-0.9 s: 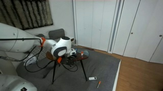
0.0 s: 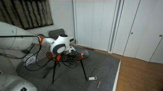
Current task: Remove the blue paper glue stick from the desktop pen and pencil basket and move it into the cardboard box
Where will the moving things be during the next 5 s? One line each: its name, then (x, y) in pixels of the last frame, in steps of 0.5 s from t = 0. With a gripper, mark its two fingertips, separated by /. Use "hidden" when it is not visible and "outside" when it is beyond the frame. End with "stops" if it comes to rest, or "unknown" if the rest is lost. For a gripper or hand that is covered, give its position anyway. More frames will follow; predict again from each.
gripper: (71, 64)/(63, 63) (70, 51)/(63, 51) (75, 45)/(69, 46) (76, 45)/(69, 46) (76, 46)/(69, 46) (76, 47)/(71, 48) (77, 48)/(73, 49) (76, 49)/(74, 50) (77, 50)/(74, 50) (77, 51)/(75, 51) (77, 51)/(75, 52)

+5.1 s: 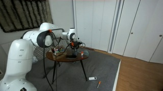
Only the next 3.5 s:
blue and white glue stick: (75, 51) (75, 47) (71, 44) (66, 44) (59, 46) (58, 49) stops
gripper: (77, 51)/(75, 51) (76, 47)/(74, 48) (74, 43)/(72, 43) (65, 40)/(63, 40) (60, 44)/(58, 44) (60, 47)/(58, 47) (62, 46)/(58, 46) (64, 43)/(57, 43)

